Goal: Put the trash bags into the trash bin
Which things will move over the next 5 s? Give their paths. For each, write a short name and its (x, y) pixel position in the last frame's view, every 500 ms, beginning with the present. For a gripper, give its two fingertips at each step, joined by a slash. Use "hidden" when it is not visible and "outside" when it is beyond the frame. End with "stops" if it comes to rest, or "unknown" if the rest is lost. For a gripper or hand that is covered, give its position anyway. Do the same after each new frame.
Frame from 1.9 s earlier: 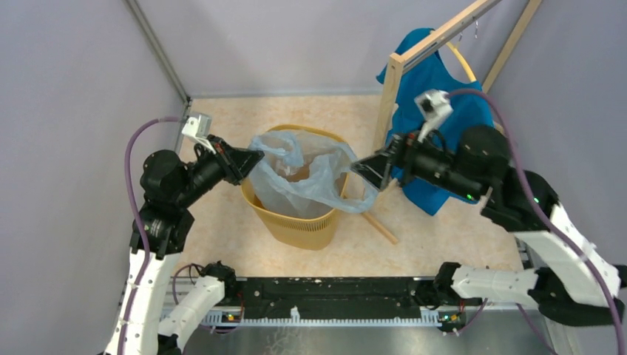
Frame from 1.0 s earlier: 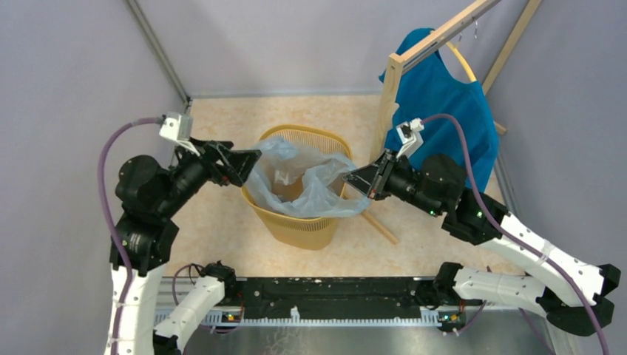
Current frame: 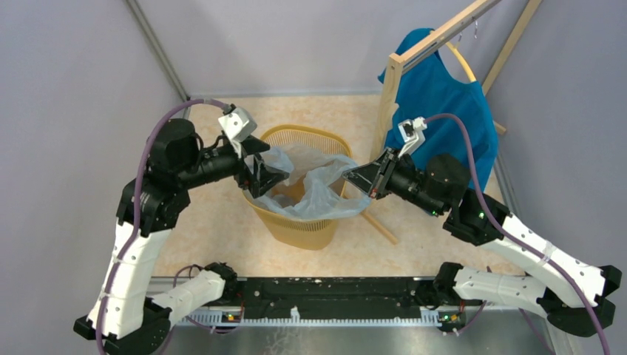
translucent blue trash bag: (304, 183) (302, 181) (297, 181) (295, 184) (292, 191) (295, 191) (293, 190) (288, 189) (296, 183) stops
robot's left gripper: (270, 146)/(289, 172) (259, 147)/(261, 148) (240, 145)/(240, 145) (229, 147)/(229, 147) (210, 177)/(210, 177) (224, 182)/(224, 182) (234, 187)/(234, 187) (215, 193)/(229, 185) (226, 179)/(241, 174) (217, 181)/(244, 174) (220, 141)/(252, 140)
robot's right gripper: (343, 172)/(343, 172) (344, 172)/(344, 172) (344, 193)/(360, 191) (345, 213)/(350, 212) (346, 225)/(347, 224) (358, 215)/(359, 215) (343, 204)/(349, 202) (339, 207)/(354, 202) (350, 198)/(370, 189) (359, 179)/(372, 175) (356, 178)/(370, 174)

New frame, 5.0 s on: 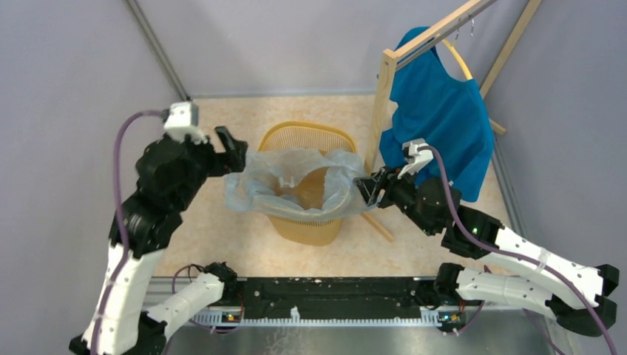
translucent blue trash bag: (299, 184) (299, 184) (301, 184) (302, 183) (302, 181) (300, 179) (295, 175) (290, 173) stops
yellow trash bin: (307, 183) (307, 183) (307, 183) (307, 183) (307, 183) (307, 183) (301, 181) (296, 181) stops
wooden clothes rack: (440, 105) (440, 105) (440, 105) (440, 105) (440, 105) (440, 105) (440, 105) (438, 103) (432, 98) (433, 94) (430, 90)
blue shirt on hanger: (436, 121) (436, 121) (436, 121) (436, 121) (436, 121) (436, 121) (436, 121) (435, 119) (430, 115) (427, 111) (425, 105)
robot's left gripper: (215, 144)/(248, 142) (243, 144)/(272, 147) (240, 159)/(261, 159) (247, 154)/(257, 154) (250, 150)/(255, 150) (254, 133)/(255, 133) (256, 129)/(256, 129) (240, 133)/(240, 133) (244, 121)/(244, 121) (245, 128)/(245, 128) (238, 133)/(240, 133)
robot's right gripper: (356, 178)/(370, 174) (355, 179)/(369, 175) (352, 179)/(367, 174) (352, 178)/(368, 174) (359, 174)/(367, 172) (360, 171)/(360, 171) (347, 172)/(347, 172) (340, 170)/(340, 170) (348, 158)/(350, 157) (342, 150)/(353, 147) (354, 149)/(373, 141)

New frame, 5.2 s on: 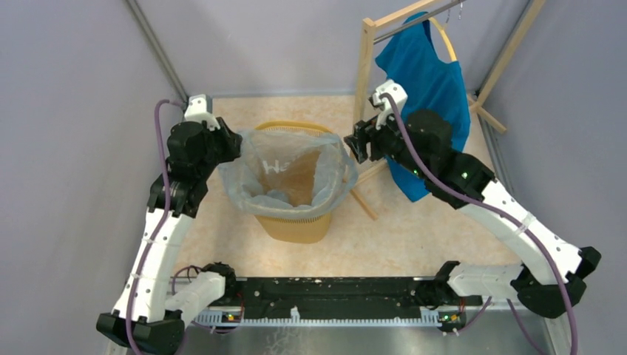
wooden clothes rack: (430, 90) (430, 90) (430, 90) (430, 90) (430, 90) (430, 90) (430, 90) (437, 96) (445, 103) (443, 102) (438, 99)
blue shirt on hanger: (425, 105) (427, 105) (428, 105) (429, 105) (430, 105) (429, 105) (429, 105) (433, 108) (438, 112) (443, 119) (434, 117)
robot's left gripper: (235, 137)/(240, 136) (221, 143)/(240, 140) (222, 149)/(244, 145) (223, 121)/(251, 115) (219, 137)/(240, 130) (206, 141)/(229, 134) (218, 149)/(236, 143) (234, 140)/(234, 140) (225, 147)/(237, 142) (202, 162)/(225, 154) (222, 170)/(242, 162)
robot's right gripper: (344, 138)/(363, 126) (311, 145)/(322, 129) (314, 127)/(314, 127) (312, 118)/(312, 118) (313, 116)/(313, 116) (312, 117)/(312, 117) (312, 117)/(312, 117) (309, 115)/(318, 108) (330, 144)/(350, 134) (318, 148)/(337, 136) (311, 157)/(327, 137)

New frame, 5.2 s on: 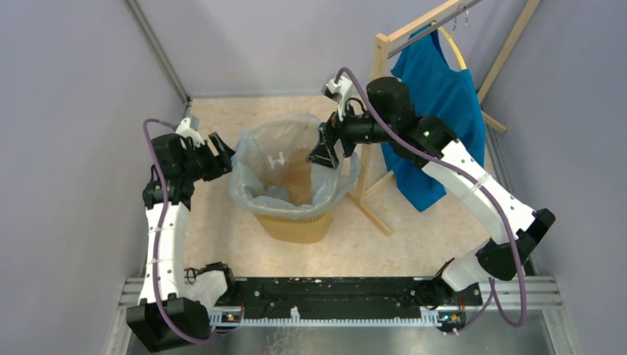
wooden clothes rack: (437, 98) (438, 100) (450, 96) (432, 88) (426, 85) stops
blue shirt on hanger: (434, 118) (432, 117) (450, 112) (428, 105) (418, 102) stops
robot's left gripper: (226, 163)/(244, 156) (244, 154)/(245, 154) (246, 157)/(246, 157) (247, 162)/(247, 162) (248, 165)/(248, 165) (248, 166)/(248, 166) (247, 166)/(247, 166) (247, 168)/(247, 168) (249, 175)/(249, 175) (245, 158)/(245, 158) (249, 179)/(249, 179)
robot's right gripper: (307, 158)/(320, 138) (316, 168)/(330, 151) (330, 158)/(351, 142) (306, 137)/(327, 122) (288, 131)/(304, 120) (281, 168)/(288, 155) (343, 158)/(364, 151) (352, 161)/(368, 160) (351, 153)/(351, 152) (349, 170)/(349, 170) (342, 175)/(344, 175)

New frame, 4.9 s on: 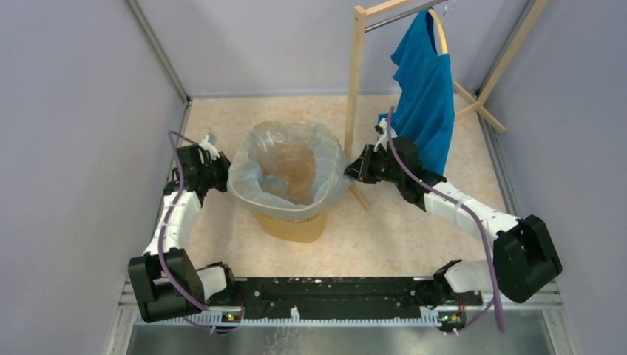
robot's left gripper: (248, 176)/(248, 176) (250, 179)/(250, 179) (252, 190)/(255, 188) (207, 185)/(231, 169) (179, 178)/(205, 158) (281, 133)/(301, 137) (301, 171)/(319, 175) (294, 195)/(311, 198) (292, 204)/(310, 206) (292, 194)/(315, 196) (297, 183)/(318, 187)
robot's right gripper: (344, 171)/(346, 172) (335, 196)/(338, 196) (334, 198)/(343, 198) (355, 194)/(376, 192) (357, 197)/(378, 194) (357, 197)/(378, 194) (357, 197)/(378, 194) (355, 201)/(375, 198) (355, 205)/(375, 202) (353, 203)/(373, 201) (347, 176)/(366, 174)

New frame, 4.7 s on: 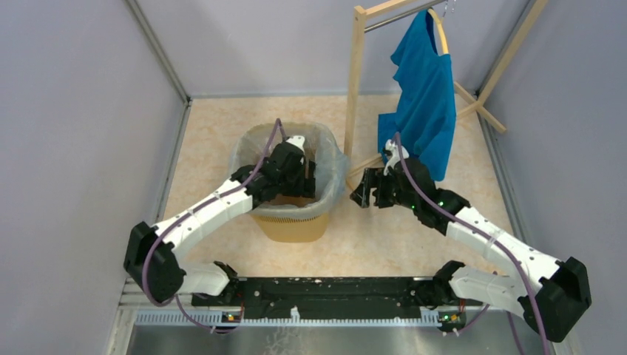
translucent blue trash bag: (289, 172) (289, 172) (289, 172) (289, 172) (281, 174) (259, 179) (198, 185) (170, 190) stops
yellow trash bin: (289, 182) (289, 182) (289, 182) (289, 182) (282, 184) (262, 188) (205, 194) (178, 198) stops
robot's left gripper: (294, 187)/(317, 189) (306, 183)/(326, 187) (288, 177)/(316, 183) (255, 164)/(285, 169) (222, 162)/(253, 163) (216, 157)/(246, 160) (207, 157)/(236, 161) (198, 157)/(226, 161) (201, 157)/(229, 162) (208, 147)/(237, 152) (207, 144)/(237, 148)
robot's right gripper: (352, 194)/(372, 193) (342, 180)/(361, 177) (342, 178)/(362, 175) (353, 180)/(375, 175) (347, 183)/(368, 178) (318, 192)/(340, 182) (253, 211)/(272, 195) (226, 231)/(243, 211) (274, 211)/(299, 189) (385, 155)/(415, 140) (391, 158)/(420, 141)

